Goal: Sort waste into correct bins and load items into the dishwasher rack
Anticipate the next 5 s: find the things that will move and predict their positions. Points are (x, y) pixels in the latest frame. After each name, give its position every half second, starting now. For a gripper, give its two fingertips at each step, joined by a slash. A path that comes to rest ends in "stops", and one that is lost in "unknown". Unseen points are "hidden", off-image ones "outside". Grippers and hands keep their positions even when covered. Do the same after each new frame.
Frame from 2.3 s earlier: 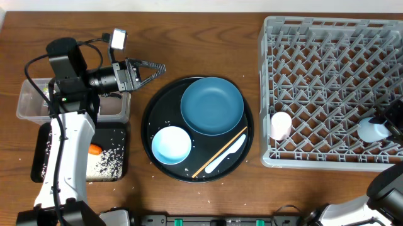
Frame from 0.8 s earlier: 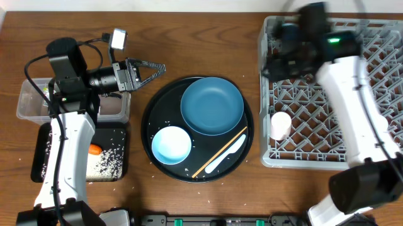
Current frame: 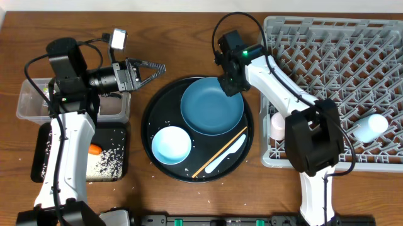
robot's right gripper: (228, 89)/(236, 85) (230, 89)/(236, 86) (234, 92)/(235, 92) (233, 92)/(233, 92) (234, 93)/(235, 92) (235, 93)/(236, 92) (234, 90)/(234, 90) (252, 69)/(252, 69) (267, 66)/(273, 64) (239, 94)/(245, 92) (234, 93)/(241, 90)

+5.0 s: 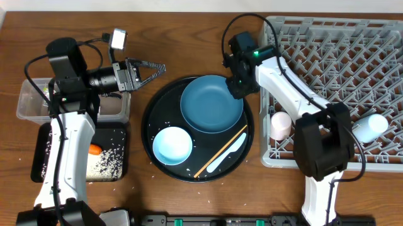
dark blue plate: (212, 104) (212, 104) (212, 104) (211, 105) (208, 106) (207, 108) (206, 112) (203, 121) (201, 119) (282, 68) (367, 32)
light blue bowl: (173, 146) (173, 146) (173, 146) (170, 146) (166, 147) (166, 147) (164, 148) (160, 151) (157, 149) stops
round black tray: (198, 129) (198, 129) (198, 129) (196, 129) (192, 130) (192, 130) (192, 130) stops
pale plastic knife: (227, 153) (227, 153) (227, 153) (225, 153) (220, 155) (220, 155) (220, 156) (218, 158) (215, 161) stops
wooden chopstick: (220, 151) (220, 151) (220, 151) (218, 152) (214, 153) (214, 153) (213, 154) (212, 156) (208, 158) stops
robot's right gripper: (235, 93)/(241, 90) (233, 93)/(239, 90) (233, 95)/(238, 92) (234, 94)/(236, 93) (232, 95)/(232, 95) (233, 93)/(233, 93) (233, 97)/(233, 97) (226, 115)/(230, 114) (226, 105)/(226, 105) (308, 58)/(308, 58) outside

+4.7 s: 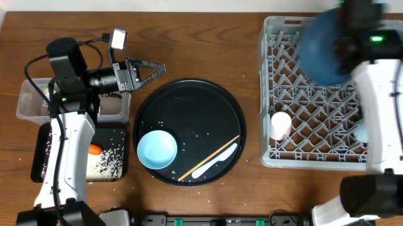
dark blue plate: (332, 46) (390, 22) (392, 43) (384, 46) (373, 48) (364, 48) (369, 48) (380, 49) (385, 49) (375, 50) (354, 56)
robot's right gripper: (383, 48)/(383, 48) outside outside outside outside (397, 27)/(397, 27) (401, 18)/(401, 18) outside outside (379, 21)/(379, 21) (338, 21)/(344, 13)

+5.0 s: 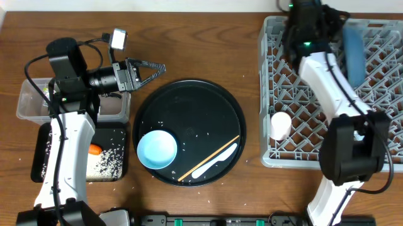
dark blue plate: (354, 56) (334, 64) (331, 66) stops
light blue bowl: (157, 149) (157, 149) (157, 149) (157, 149) (157, 149) (157, 156) (174, 153) (175, 155) (176, 156) (176, 156) (178, 153)
pale plastic knife: (215, 161) (215, 161) (215, 161) (215, 161) (215, 161) (213, 162) (223, 153) (225, 151) stops
wooden chopstick: (208, 158) (208, 158) (208, 158) (208, 158) (208, 158) (207, 160) (216, 152) (218, 151) stops
robot's right gripper: (338, 21)/(344, 13) (303, 28)/(319, 7) (300, 35)/(337, 14) (237, 88)/(254, 81) (175, 144)/(186, 137) (172, 150)/(175, 149) (196, 129)/(196, 129) (313, 86)/(313, 86) (252, 97)/(263, 96) (186, 147)/(192, 143) (191, 149)/(191, 149)

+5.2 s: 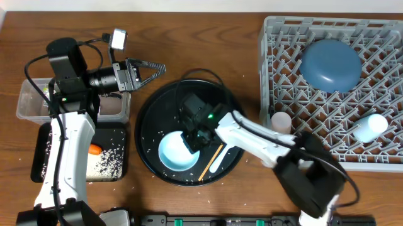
light blue bowl: (179, 151) (259, 102) (401, 63) hidden hidden (397, 80) (382, 84) (377, 85) stops
robot's right gripper: (191, 141)/(191, 141) (284, 96)/(284, 96) outside outside outside outside (378, 70)/(398, 65) (344, 50)/(372, 43) (224, 103)/(232, 102) (217, 138)/(223, 139) (224, 148)/(230, 151)

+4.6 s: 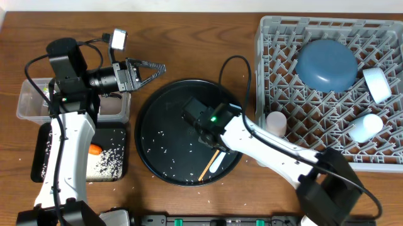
pale plastic knife: (226, 149) (226, 149) (228, 150) (232, 149) (233, 145) (231, 140) (230, 134) stops
robot's right gripper: (218, 139)/(224, 142) (223, 149)/(228, 153) (224, 153)/(229, 157) (228, 153)/(228, 153) (230, 148)/(230, 148) (228, 144)/(228, 144) (221, 132)/(221, 132) (219, 132)/(224, 133) (227, 134)/(229, 134) stops

